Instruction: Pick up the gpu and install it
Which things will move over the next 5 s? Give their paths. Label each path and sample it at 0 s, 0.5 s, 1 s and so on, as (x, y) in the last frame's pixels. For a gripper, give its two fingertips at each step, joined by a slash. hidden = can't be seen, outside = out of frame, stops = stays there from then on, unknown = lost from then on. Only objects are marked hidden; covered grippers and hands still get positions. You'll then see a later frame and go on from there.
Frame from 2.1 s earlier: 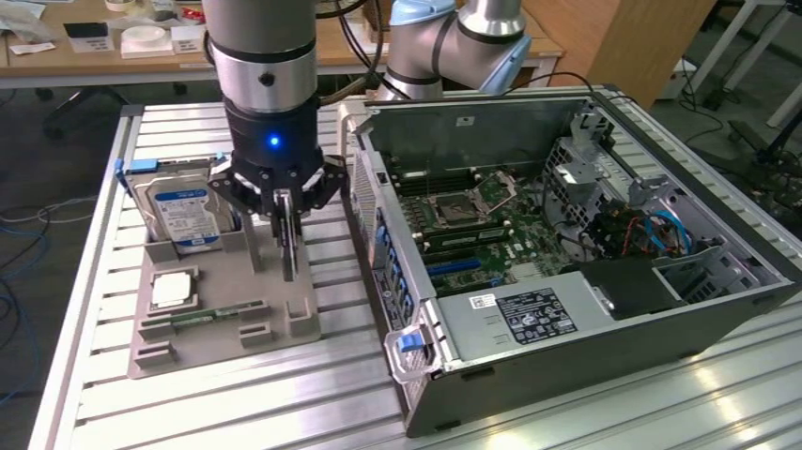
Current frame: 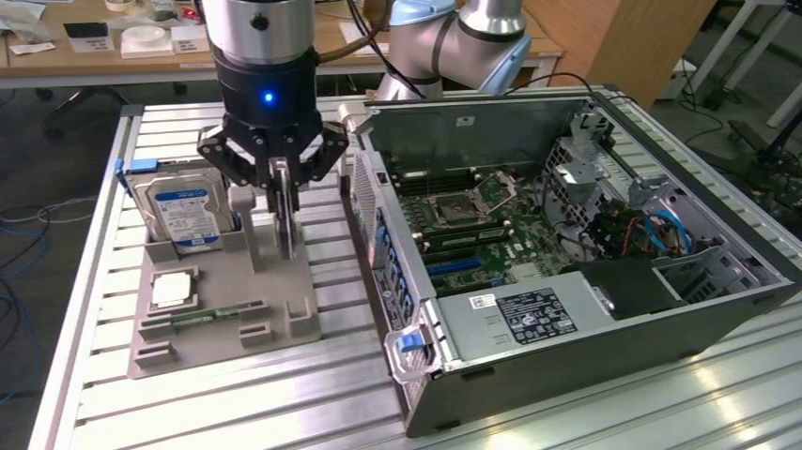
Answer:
black graphics card: (284, 210) (282, 201) (282, 192) (281, 184) (279, 173) (278, 163) (277, 152) (275, 140) (274, 136) stops
gripper: (292, 206)/(274, 207) (291, 199)/(273, 200) (290, 191)/(272, 193) (290, 184)/(271, 186) (289, 176)/(270, 177) (288, 166)/(269, 167) (287, 156)/(267, 157) (286, 145)/(265, 146) stops

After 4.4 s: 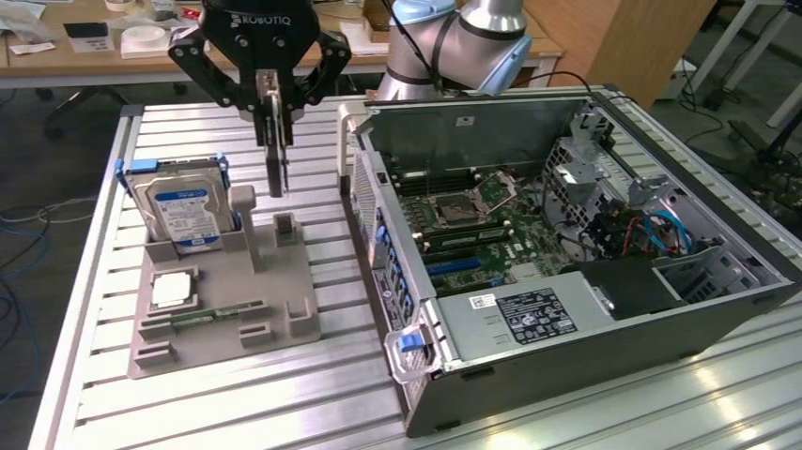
black graphics card: (274, 134) (279, 133) (283, 133) (287, 133) (291, 133) (296, 132) (302, 132) (307, 131) (313, 131) (320, 130) (326, 130)
gripper: (285, 141)/(265, 142) (287, 141)/(267, 142) (291, 141)/(271, 142) (296, 141)/(276, 141) (300, 140)/(280, 141) (305, 140)/(285, 140) (311, 139)/(291, 140) (315, 139)/(296, 140) (322, 138)/(303, 139) (327, 138)/(308, 139) (332, 138)/(313, 138)

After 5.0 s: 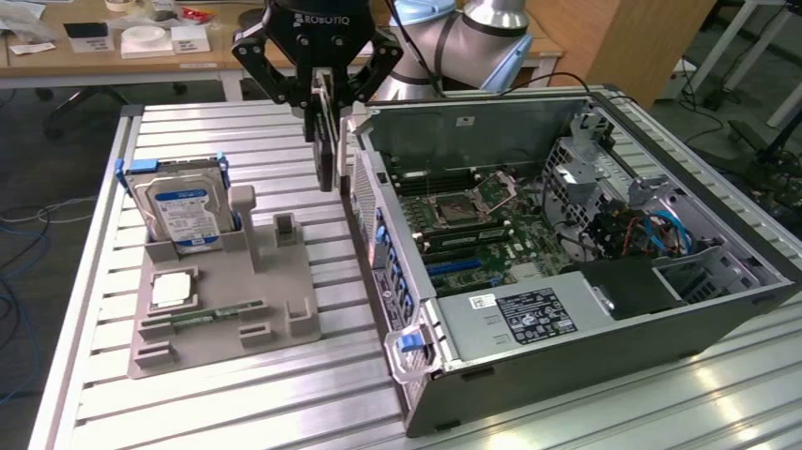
black graphics card: (326, 130) (331, 130) (336, 130) (340, 130) (343, 130) (348, 130) (353, 130) (360, 129) (364, 129) (370, 129) (375, 128)
gripper: (332, 138)/(313, 138) (337, 137)/(317, 138) (341, 137)/(322, 137) (343, 137)/(324, 137) (347, 136)/(328, 137) (351, 136)/(332, 137) (356, 136)/(337, 136) (361, 135)/(343, 136) (367, 135)/(348, 135) (372, 134)/(354, 135) (377, 134)/(358, 135)

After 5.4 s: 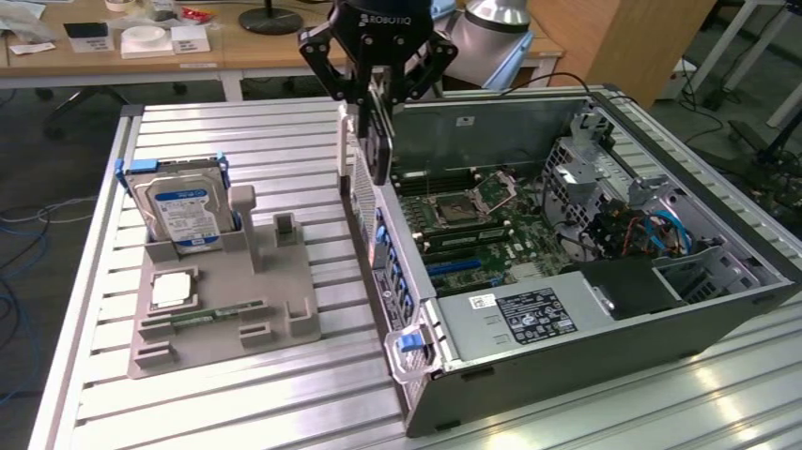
black graphics card: (378, 127) (383, 127) (387, 127) (391, 127) (394, 127) (397, 127) (401, 127) (406, 127) (410, 127) (415, 126) (420, 126)
gripper: (380, 134)/(362, 134) (384, 133)/(366, 134) (388, 133)/(371, 134) (391, 133)/(374, 134) (392, 133)/(375, 134) (394, 133)/(377, 134) (397, 132)/(379, 134) (403, 132)/(386, 133) (408, 132)/(391, 133) (411, 131)/(395, 133) (417, 131)/(400, 132)

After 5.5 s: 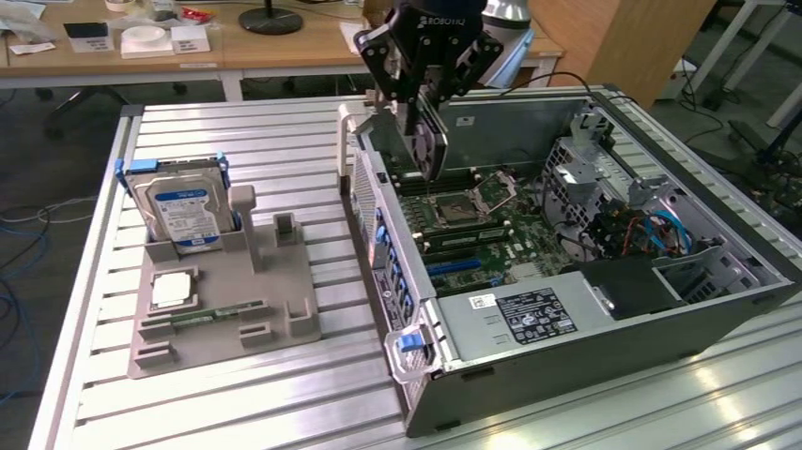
black graphics card: (426, 125) (431, 125) (442, 124) (452, 124) (457, 124) (463, 124) (468, 123) (474, 122) (479, 122) (484, 122) (489, 122)
gripper: (423, 130)/(406, 132) (428, 130)/(411, 132) (439, 129)/(423, 131) (448, 129)/(432, 130) (454, 128)/(438, 129) (458, 128)/(443, 129) (464, 127)/(448, 129) (469, 127)/(454, 128) (474, 127)/(458, 128) (478, 126)/(463, 128) (483, 126)/(468, 127)

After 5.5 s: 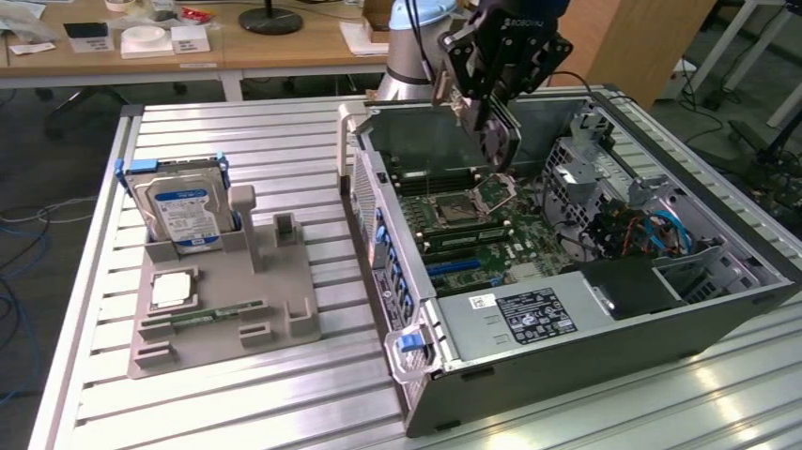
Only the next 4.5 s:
black graphics card: (494, 121) (497, 121) (501, 121) (507, 121) (512, 121) (516, 121) (521, 121) (529, 120) (533, 120) (535, 120)
gripper: (487, 126)/(472, 127) (492, 126)/(477, 127) (496, 125)/(481, 127) (501, 125)/(486, 126) (506, 125)/(492, 126) (510, 124)/(496, 126) (516, 124)/(502, 125) (523, 124)/(509, 125) (527, 123)/(513, 125) (530, 123)/(516, 124)

